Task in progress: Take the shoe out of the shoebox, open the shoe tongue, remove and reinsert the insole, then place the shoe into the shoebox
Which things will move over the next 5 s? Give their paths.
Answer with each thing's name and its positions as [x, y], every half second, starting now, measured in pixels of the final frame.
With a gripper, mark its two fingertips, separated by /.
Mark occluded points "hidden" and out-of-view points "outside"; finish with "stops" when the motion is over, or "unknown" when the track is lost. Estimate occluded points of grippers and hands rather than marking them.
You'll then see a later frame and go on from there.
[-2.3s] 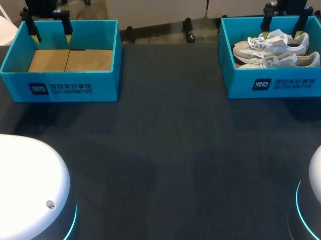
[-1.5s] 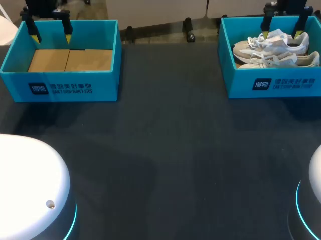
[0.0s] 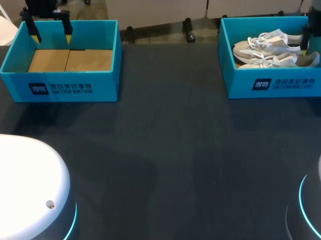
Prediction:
white sneaker: [279, 65] [279, 65] [279, 65] [279, 65] [278, 63] [280, 56] [285, 42] [284, 29] [283, 26] [275, 32] [253, 43]
robot's right gripper: [306, 55]/outside [310, 60]/outside [308, 65]/[320, 65] [307, 69]/[318, 68] [312, 69]/[316, 69] [316, 62]/[319, 62] outside outside outside outside [297, 42]/[301, 42]

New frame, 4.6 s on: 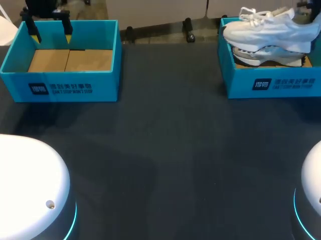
white sneaker: [273, 33] [248, 45] [225, 60] [203, 86] [180, 112] [167, 129] [167, 130] [168, 136] [167, 151] [168, 158] [167, 160]
robot's right gripper: [317, 31]/[320, 31] [293, 44]/[297, 43] [273, 60]/[277, 60] [247, 84]/[251, 84] [227, 108]/[231, 108] [218, 127]/[222, 127] [218, 127]/[222, 127] [218, 133]/[222, 132] [216, 147]/[220, 147] [215, 152]/[218, 152] [213, 154]/[217, 153]

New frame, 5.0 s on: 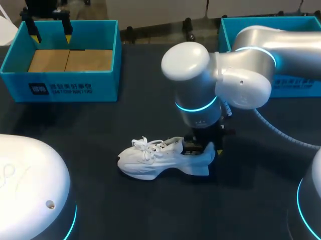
robot's right gripper: [213, 154]/[217, 153] [207, 152]/[220, 150] [190, 144]/[218, 136] [192, 145]/[218, 134] [199, 148]/[217, 126] [206, 154]/[212, 124] [213, 154]/[213, 125] [215, 155]/[214, 125] [229, 157]/[225, 128] [241, 160]/[237, 132] [243, 166]/[240, 138]

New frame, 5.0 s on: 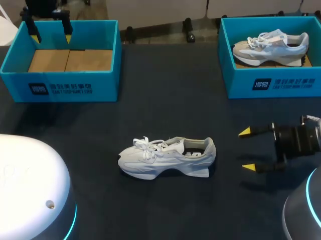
robot's right gripper: [243, 166]/[240, 138] [239, 163]/[237, 138] [237, 165]/[236, 139] [236, 164]/[235, 138] [233, 164]/[234, 140] [223, 162]/[224, 138] [213, 164]/[214, 141] [206, 166]/[206, 143] [200, 169]/[201, 146] [199, 168]/[198, 149] [203, 165]/[202, 146]

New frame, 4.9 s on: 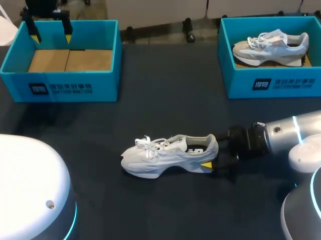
robot's left gripper: [41, 42]/[67, 41] [41, 42]/[67, 41] [41, 42]/[67, 41] [46, 51]/[73, 50] [56, 69]/[85, 68] [73, 89]/[103, 87] [103, 100]/[133, 100] [129, 108]/[158, 110] [148, 120]/[177, 123] [159, 130]/[188, 133] [166, 137]/[194, 141]

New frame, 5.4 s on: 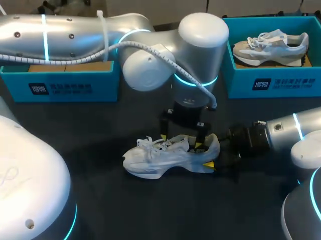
robot's left gripper: [167, 139]/[194, 144] [161, 140]/[187, 146] [154, 142]/[178, 146] [160, 141]/[166, 142] [150, 142]/[151, 143] [138, 151]/[142, 151] [123, 154]/[143, 155] [118, 152]/[146, 154] [128, 132]/[156, 140] [136, 115]/[156, 132] [145, 110]/[152, 134]

